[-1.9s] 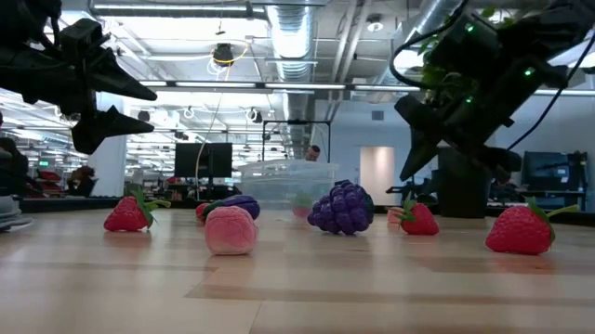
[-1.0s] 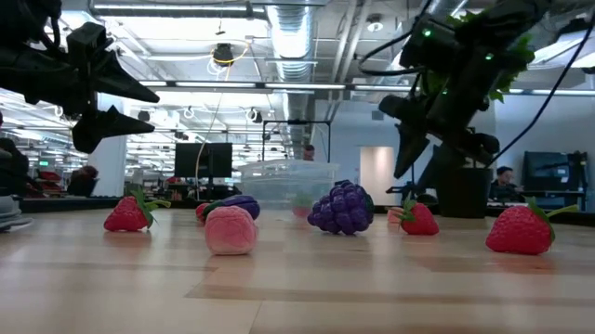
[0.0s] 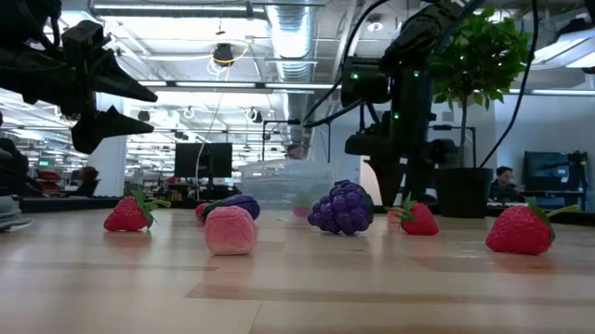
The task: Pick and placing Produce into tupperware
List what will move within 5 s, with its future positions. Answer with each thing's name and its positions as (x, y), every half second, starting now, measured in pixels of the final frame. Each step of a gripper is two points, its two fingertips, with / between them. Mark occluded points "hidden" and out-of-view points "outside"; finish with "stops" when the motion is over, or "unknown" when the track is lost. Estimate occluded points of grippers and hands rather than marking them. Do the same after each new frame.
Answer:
small pink peach: (396, 216) (396, 216) (396, 216) (396, 216) (396, 216) (396, 216) (396, 216) (395, 210) (360, 177) (325, 145) (296, 122)
robot's right gripper: (386, 209)/(407, 209) (385, 216)/(407, 216) (387, 216)/(404, 216) (389, 216)/(402, 216) (389, 216)/(403, 216) (389, 216)/(403, 216) (390, 216)/(402, 216) (389, 208)/(401, 210) (374, 158)/(386, 164) (326, 118)/(337, 129) (283, 119)/(292, 131)

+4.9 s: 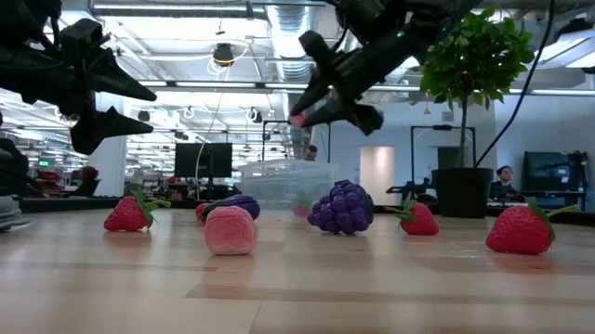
small pink peach: (297, 119) (292, 133) (286, 147) (282, 164) (282, 194) (283, 208) stops
robot's right gripper: (291, 114)/(300, 126) (263, 139)/(274, 149) (272, 147)/(283, 155) (275, 150)/(290, 161) (291, 126)/(307, 140) (380, 75)/(385, 89) (447, 66)/(444, 84) outside/(574, 57) outside outside outside

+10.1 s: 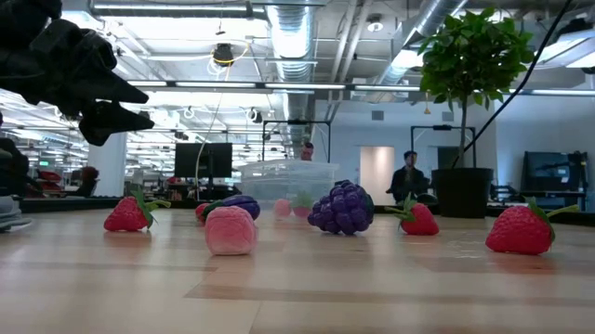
small pink peach: hidden hidden hidden (448, 46) (330, 32) (315, 64) (319, 82) (308, 112) (285, 153) (277, 175) (272, 192)
robot's right gripper: outside outside outside (412, 12)/(413, 47) (313, 19)/(319, 40) (306, 67)/(315, 77) (313, 84)/(322, 91) (300, 108)/(310, 113) (274, 151)/(285, 154) (271, 153)/(283, 157) (274, 157)/(289, 163)

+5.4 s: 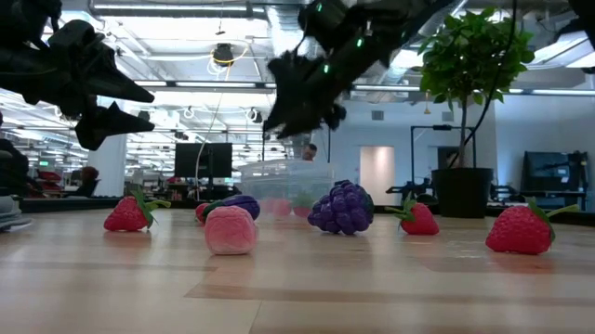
red toy strawberry: (130, 214) (130, 214) (130, 214) (130, 214) (130, 214) (130, 214) (130, 214) (133, 214) (132, 211) (158, 188) (215, 150)
robot's left gripper: (153, 130)/(153, 104) (143, 127)/(133, 97) (132, 146)/(111, 120) (122, 161)/(87, 140) (133, 182)/(90, 167) (142, 222)/(109, 212) (149, 229)/(118, 220) (146, 229)/(126, 224) (144, 229)/(126, 225) (174, 200)/(157, 191) (253, 139)/(246, 128)
robot's right gripper: (265, 126)/(278, 135) (302, 62)/(308, 77) (401, 53)/(402, 68) (511, 33)/(515, 49) (586, 25)/outside (586, 24)/outside outside stops

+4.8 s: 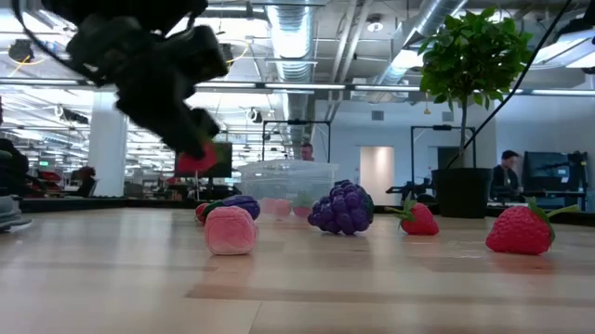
red toy strawberry: (198, 158) (241, 138) (276, 121) (279, 128) (282, 145) (286, 166) (288, 196) (289, 207) stops
robot's left gripper: (219, 165)/(208, 154) (281, 121)/(279, 113) (285, 125)/(288, 121) (279, 128)/(284, 125) (287, 153)/(292, 151) (292, 161)/(297, 159) (292, 161)/(298, 158) (296, 154)/(300, 147) (258, 139)/(254, 131) (198, 161)/(185, 149) (196, 176)/(178, 167)
robot's right gripper: outside (593, 22)/outside (574, 16)/(583, 37) (540, 24)/(552, 41) (528, 25)/(542, 43) (526, 26)/(540, 44) (517, 27)/(533, 44) (517, 28)/(533, 44) (506, 28)/(523, 44) (496, 33)/(515, 47) (495, 32)/(514, 47)

